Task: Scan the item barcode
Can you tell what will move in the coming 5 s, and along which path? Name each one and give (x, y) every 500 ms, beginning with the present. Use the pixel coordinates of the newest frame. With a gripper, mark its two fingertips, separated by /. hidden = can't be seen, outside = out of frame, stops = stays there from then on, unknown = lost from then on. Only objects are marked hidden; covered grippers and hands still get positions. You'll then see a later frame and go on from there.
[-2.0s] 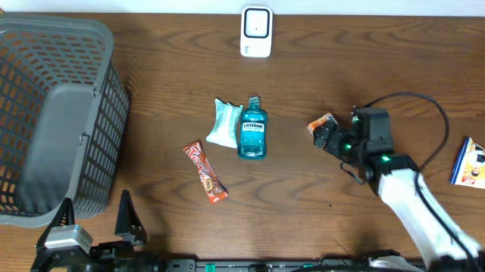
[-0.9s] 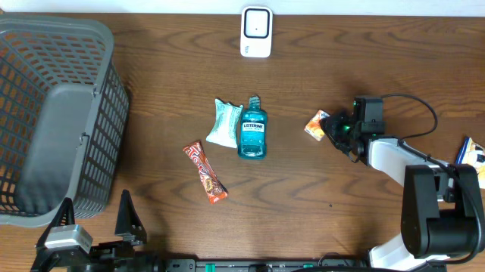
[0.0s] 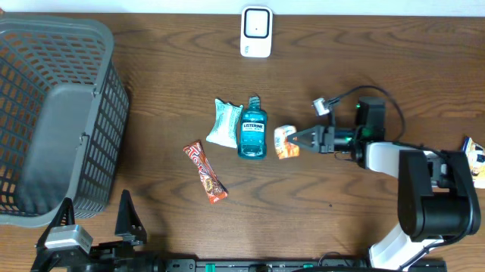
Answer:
small orange packet: (286, 142) (265, 170) (271, 149) (277, 129) (280, 116) hidden hidden (430, 62) (449, 88) (481, 132) (483, 135)
robot's right gripper: (288, 137)/(288, 137) (266, 164)/(266, 164) (276, 193)/(276, 193) (281, 145)/(281, 145) (280, 77)/(280, 77) (276, 18)/(276, 18) (266, 28)/(266, 28) (375, 52)/(375, 52) outside (480, 107)/outside (365, 44)/(396, 67)

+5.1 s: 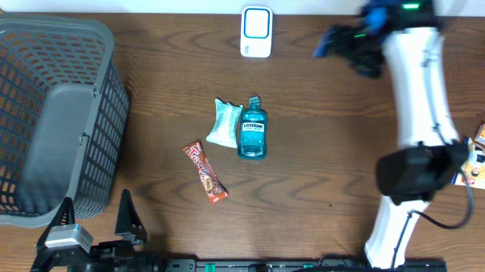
blue Listerine bottle: (252, 129) (255, 129) (257, 129) (262, 129) stops
robot's right gripper: (325, 52)/(359, 69) (243, 125)/(277, 122) (243, 133)/(271, 129) (267, 135)/(274, 134) (260, 138)/(267, 135) (256, 139)/(273, 133) (258, 135)/(278, 127) (260, 131)/(280, 123) (269, 113)/(295, 105) (258, 120)/(293, 107) (273, 141)/(311, 128)

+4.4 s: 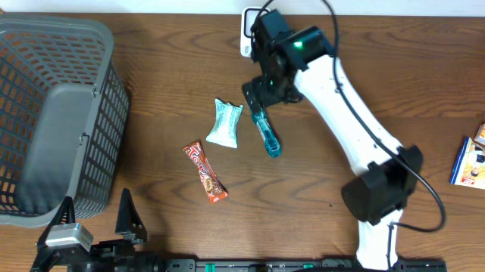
blue Listerine bottle: (264, 128) (264, 128) (264, 128) (264, 128) (264, 128) (264, 128) (265, 130) (265, 128) (263, 128) (266, 137) (266, 134)
robot's right gripper: (253, 105)/(289, 93) (271, 138)/(309, 125) (252, 129)/(290, 114) (247, 108)/(277, 93) (247, 118)/(269, 105) (244, 116)/(263, 106) (251, 117)/(259, 113) (249, 118)/(257, 115) (249, 96)/(256, 95) (245, 112)/(251, 110) (246, 130)/(249, 128)

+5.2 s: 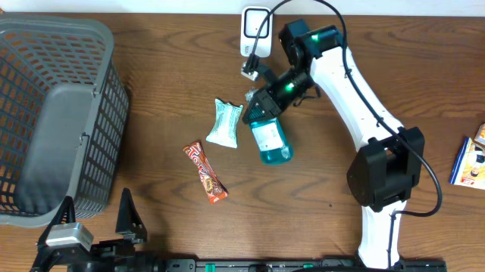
blue Listerine bottle: (266, 131) (270, 100) (268, 70) (263, 41) (268, 24) (330, 42) (420, 87) (462, 131) stops
blue and yellow snack bag: (471, 164) (471, 164) (471, 164) (471, 164) (471, 164) (471, 164) (473, 168) (478, 182) (480, 188) stops
robot's right gripper: (246, 119)/(250, 115) (247, 76)/(255, 69) (256, 37)/(264, 31) (245, 8)/(251, 2) (247, 10)/(251, 4) (320, 14)/(325, 9) (425, 74)/(434, 71) (455, 102)/outside (382, 28)/(417, 42) (232, 93)/(263, 92) (222, 107)/(246, 107)

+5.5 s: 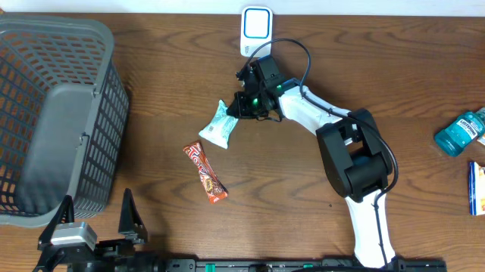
pale teal wipes packet: (221, 125) (255, 134) (266, 121) (271, 116) (269, 116) (275, 128) (284, 138) (278, 108) (271, 76) (261, 36) (249, 13)
robot's right gripper: (229, 112)/(229, 112) (263, 115)/(263, 115) (272, 105)/(295, 102) (277, 109)/(295, 120) (277, 108)/(277, 108) (288, 122)/(288, 122) (282, 135)/(282, 135) (262, 112)/(262, 112) (261, 55)/(261, 55) (254, 25)/(254, 25) (241, 9)/(241, 9)

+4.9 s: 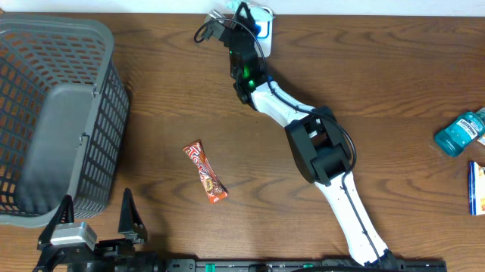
pale teal wipes packet: (250, 11) (246, 20) (277, 34) (357, 60) (412, 81) (436, 97) (441, 100) stops
red-orange candy bar: (205, 172) (205, 172) (205, 172) (205, 172) (205, 172) (205, 172) (205, 172) (205, 172) (205, 172) (223, 155) (244, 134)
robot's right gripper: (242, 6)/(242, 6) (240, 14)/(240, 14) (259, 29)/(259, 29) (358, 46)/(358, 46) (427, 83)/(463, 80) (413, 5)/(448, 18) (237, 100)/(267, 93) (198, 164)/(225, 139) (185, 170)/(210, 149) (215, 175)/(215, 175) (241, 135)/(241, 135)

